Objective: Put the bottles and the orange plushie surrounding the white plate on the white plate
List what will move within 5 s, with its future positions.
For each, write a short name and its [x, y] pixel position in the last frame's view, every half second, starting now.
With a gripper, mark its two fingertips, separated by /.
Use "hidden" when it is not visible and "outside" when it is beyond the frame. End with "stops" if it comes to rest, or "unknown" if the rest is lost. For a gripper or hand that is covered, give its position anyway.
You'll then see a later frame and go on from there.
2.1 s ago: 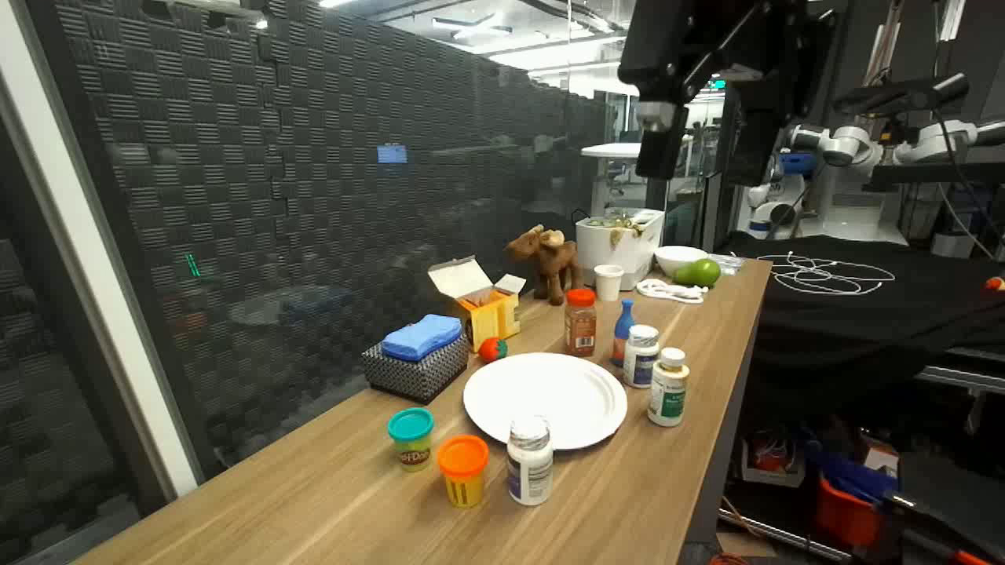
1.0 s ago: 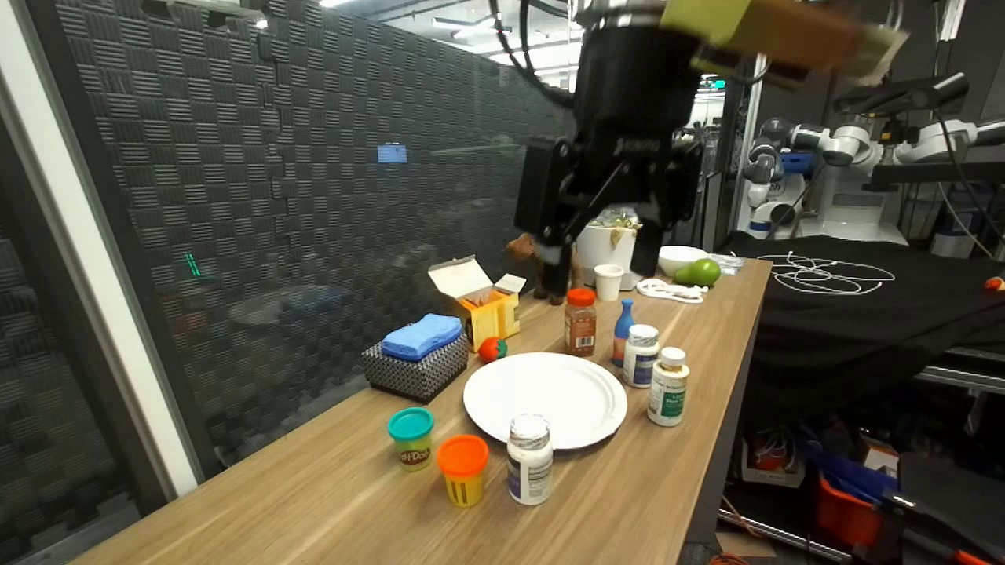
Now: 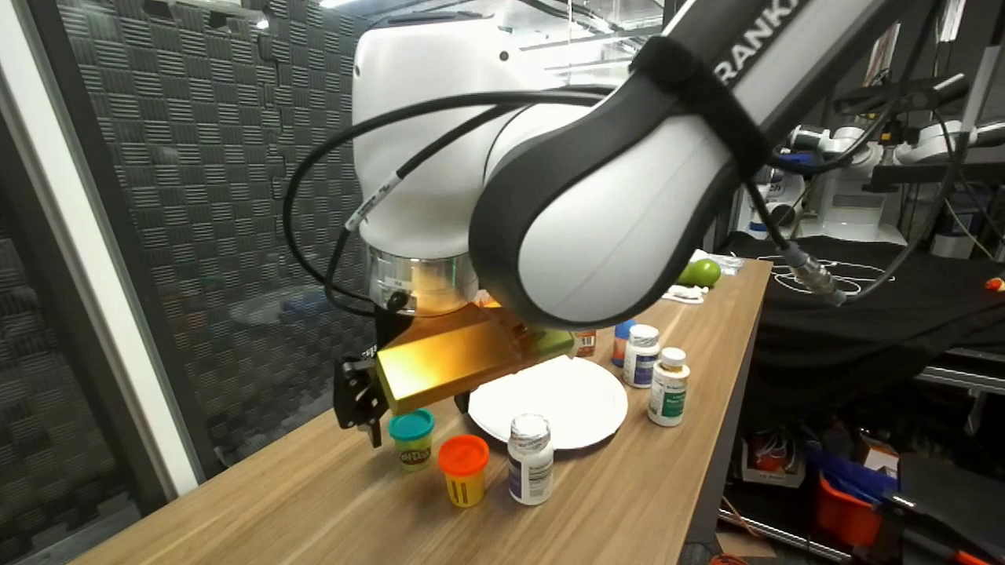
play-doh tub with teal lid: [411, 438] [411, 438] [410, 439] [407, 440] [407, 441] [408, 430] [430, 366] [487, 351] [536, 381] [526, 379] [517, 374]
gripper: [456, 406]/[376, 438] [445, 399]/[371, 426] [445, 442]/[383, 469] [417, 425]/[384, 440] [421, 421]/[374, 444] [421, 416]/[381, 434] [435, 342]/[396, 356] [521, 325]/[486, 337] [553, 369]/[519, 379] [540, 360]/[507, 367] [536, 355]/[490, 364]

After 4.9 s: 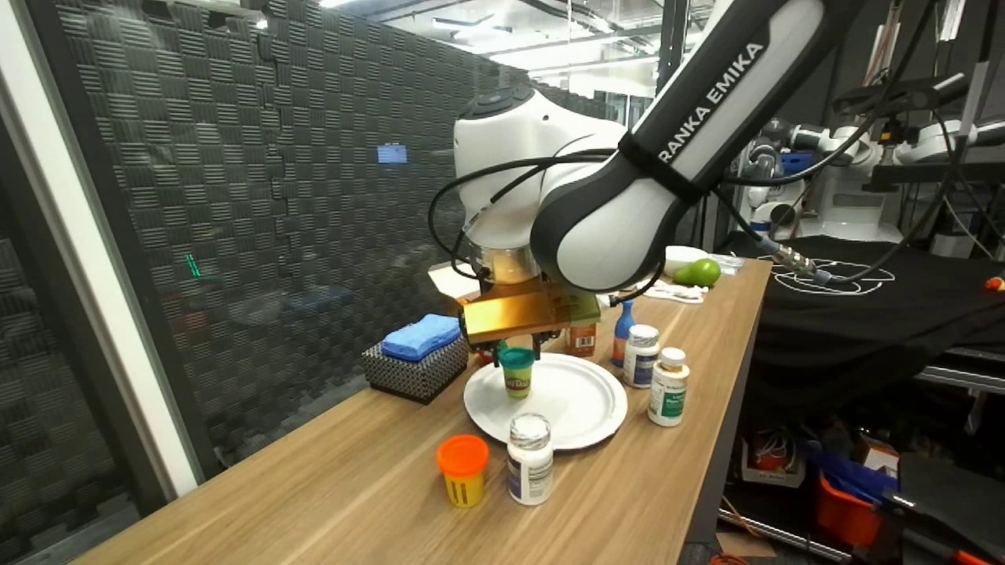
play-doh tub with orange lid: [463, 471] [463, 471] [463, 471] [463, 471] [463, 471] [463, 471] [460, 474] [454, 415] [479, 405] [505, 399] [521, 393]
gripper: [534, 356]/[497, 362] [524, 337]/[461, 347] [474, 378]/[386, 401] [492, 443]/[413, 493] [479, 423]/[414, 475] [485, 430]/[433, 486] [474, 451]/[443, 487] [466, 402]/[437, 428] [507, 354]/[477, 370] [536, 371]/[504, 388] [540, 387]/[505, 398]

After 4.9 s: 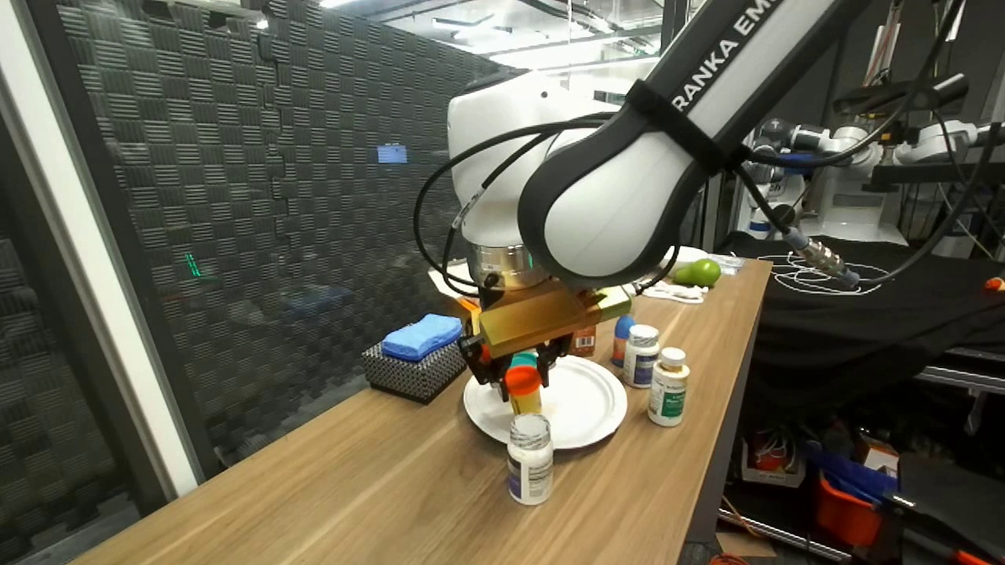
play-doh tub with orange lid: [525, 394] [512, 390] [503, 389] stops
white bottle with purple label: [529, 461] [529, 461] [529, 461] [529, 461] [529, 461] [529, 461] [529, 461] [529, 461] [529, 456] [524, 419] [538, 397]
gripper: [540, 383]/[505, 396] [531, 384]/[495, 389] [520, 387]/[483, 388] [527, 388]/[464, 390] [535, 358]/[462, 368] [570, 389]/[483, 405] [588, 425]/[501, 439] [582, 424]/[497, 433] [565, 443]/[506, 449] [544, 419]/[504, 421] [561, 367]/[523, 371]

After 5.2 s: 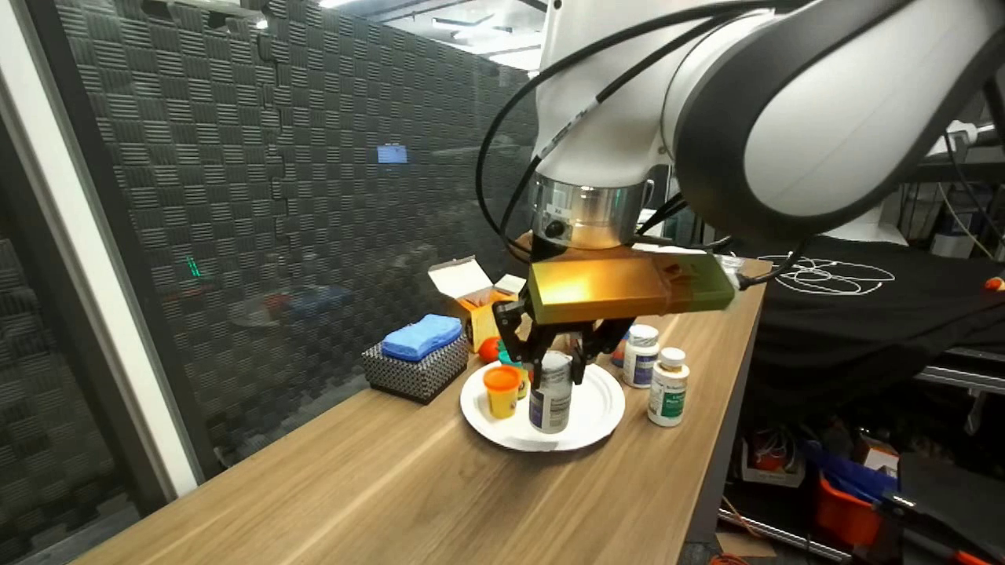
white bottle with purple label: [551, 394] [545, 407] [535, 390] [535, 402] stops
gripper: [571, 378]/[534, 382] [566, 394]/[532, 399] [552, 372]/[520, 376] [553, 388]/[521, 393] [553, 388]/[521, 394] [567, 372]/[514, 382] [610, 288]/[544, 294] [654, 302]/[586, 312] [655, 308]/[587, 319] [673, 312]/[608, 326] [694, 333]/[632, 347]

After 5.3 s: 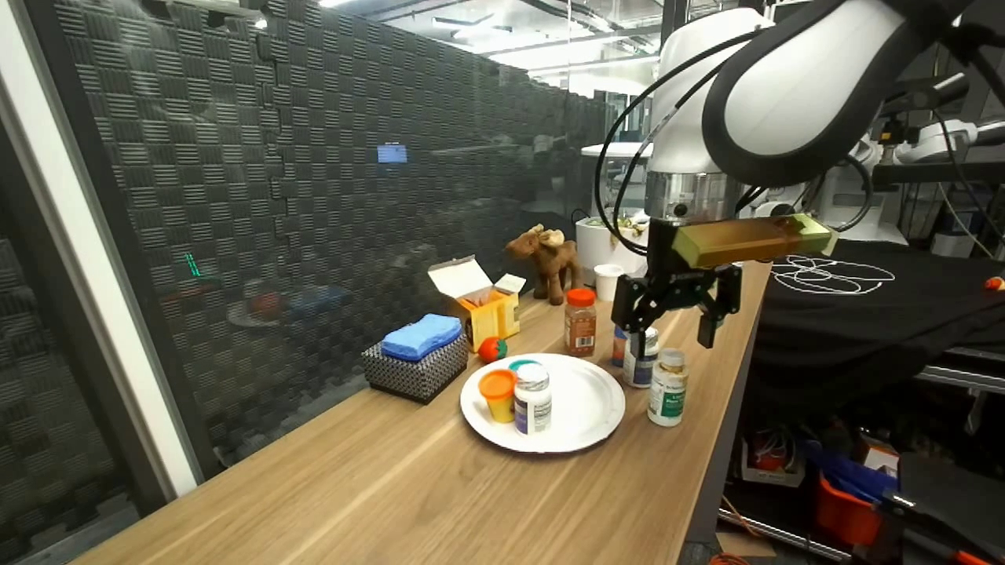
white bottle with green label: [667, 388] [667, 385] [666, 380] [643, 371] [611, 382] [582, 386] [569, 387] stops
gripper: [702, 346]/[640, 358] [693, 364]/[655, 372] [682, 360]/[663, 364] [659, 341]/[640, 346] [628, 364]/[608, 369] [596, 361]/[576, 365] [582, 368]/[558, 372] [621, 331]/[565, 338] [656, 300]/[599, 304] [670, 313]/[612, 318] [676, 331]/[620, 336]

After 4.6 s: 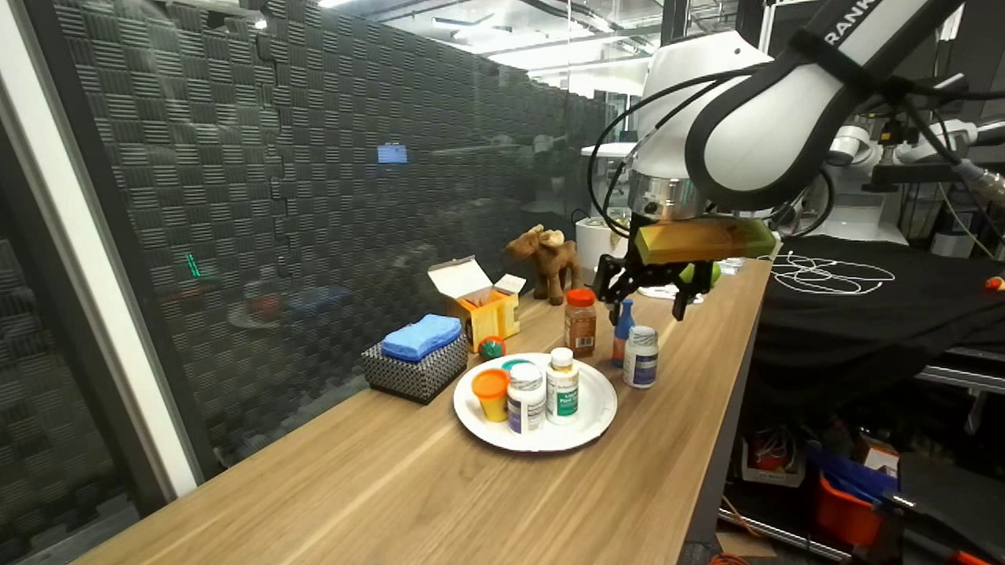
white bottle with blue label: [641, 356] [640, 356] [638, 353] [623, 343] [599, 343] [587, 353] [574, 360] [559, 366] [544, 370] [534, 369] [532, 367]
gripper: [674, 318]/[616, 323] [674, 335]/[623, 339] [654, 339]/[627, 340] [640, 328]/[612, 330] [614, 325]/[586, 327] [604, 339]/[576, 341] [590, 349]/[562, 351] [573, 357]/[545, 360] [559, 355]/[530, 358] [548, 354]/[520, 357] [566, 355]/[513, 362]

